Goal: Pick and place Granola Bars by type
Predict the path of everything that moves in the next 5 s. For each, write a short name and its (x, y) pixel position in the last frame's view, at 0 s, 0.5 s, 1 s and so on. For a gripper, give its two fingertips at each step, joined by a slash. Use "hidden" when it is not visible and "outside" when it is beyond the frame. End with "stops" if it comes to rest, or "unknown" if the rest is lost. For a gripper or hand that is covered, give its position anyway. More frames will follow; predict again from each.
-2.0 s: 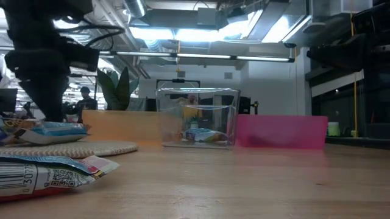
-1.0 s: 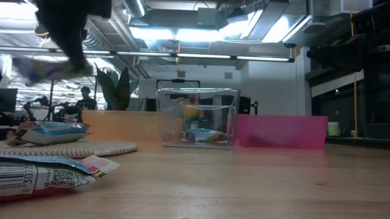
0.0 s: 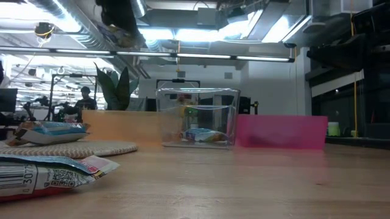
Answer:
purple and yellow granola bar: (122, 36) (154, 27) (187, 26) (198, 46) (194, 75) (189, 104) (185, 133) (185, 134) stops
robot's left gripper: (136, 39)/(137, 37) (170, 36)/(171, 33) (203, 23)/(205, 20) (209, 63)/(211, 62) (204, 97)/(205, 96) (199, 114)/(200, 114) (193, 126)/(194, 125) (192, 126)/(194, 125) (195, 89)/(199, 85) (183, 50)/(185, 43) (168, 13)/(171, 4)

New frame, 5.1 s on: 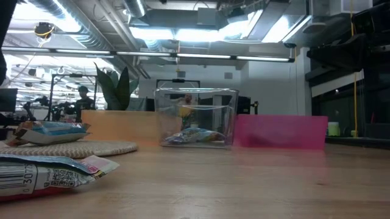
blue, white and brown granola bar: (50, 133) (50, 133) (50, 133) (50, 133) (50, 133) (50, 133) (50, 132) (51, 131) (59, 115) (82, 74) (106, 33)
robot's left gripper: (165, 3)/outside (137, 1)/outside (95, 56)/(95, 48) (73, 102)/(73, 96) (72, 116)/(72, 105) (72, 129)/(74, 121) (73, 138)/(76, 129) (74, 138)/(77, 133) (86, 129)/(87, 126) (117, 86)/(117, 81) (134, 50)/(134, 44)

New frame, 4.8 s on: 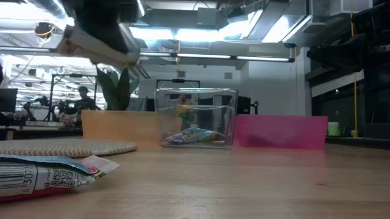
blue, white and brown granola bar: (97, 47) (118, 10) (129, 6) (135, 18) (138, 49) (142, 84) (145, 119) hidden hidden hidden hidden
robot's left gripper: (127, 64)/(127, 58) (145, 23)/(146, 18) (153, 6)/(154, 2) (150, 28)/(152, 26) (152, 57)/(155, 56) (152, 94)/(154, 94) (145, 117)/(147, 118) (139, 129)/(142, 130) (140, 129)/(144, 130) (141, 113)/(146, 113) (135, 77)/(139, 72)

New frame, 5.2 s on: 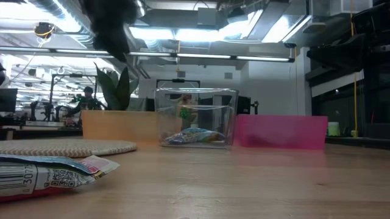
robot's left gripper: (125, 62)/(129, 55) (96, 25)/(92, 9) (10, 14)/outside outside outside outside outside outside outside outside outside

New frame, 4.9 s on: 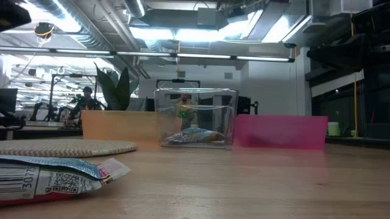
white and brown granola bar: hidden hidden (51, 4) (100, 8) (124, 22) (137, 45) (151, 77) (149, 106) hidden hidden hidden
robot's left gripper: outside outside (56, 8)/(56, 8) (104, 19)/(104, 18) (124, 30)/(124, 30) (136, 44)/(136, 44) (144, 75)/(144, 75) (145, 102)/(145, 102) (136, 123)/(136, 123) (134, 128)/(135, 129) (134, 114)/(138, 115)

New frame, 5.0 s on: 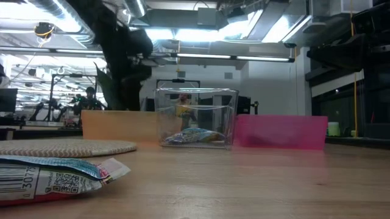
red and blue granola bar with barcode: (55, 179) (55, 179) (55, 179) (55, 179) (55, 179) (55, 179) (55, 179) (61, 175) (58, 167) (56, 132) (62, 61)
robot's left gripper: (134, 112)/(138, 112) (136, 65)/(138, 60) (113, 21)/(104, 1) outside (25, 31)/outside (2, 84)/outside (16, 164)/outside (31, 174)/outside (3, 179)/outside (22, 141)/outside (55, 64)/(31, 48)

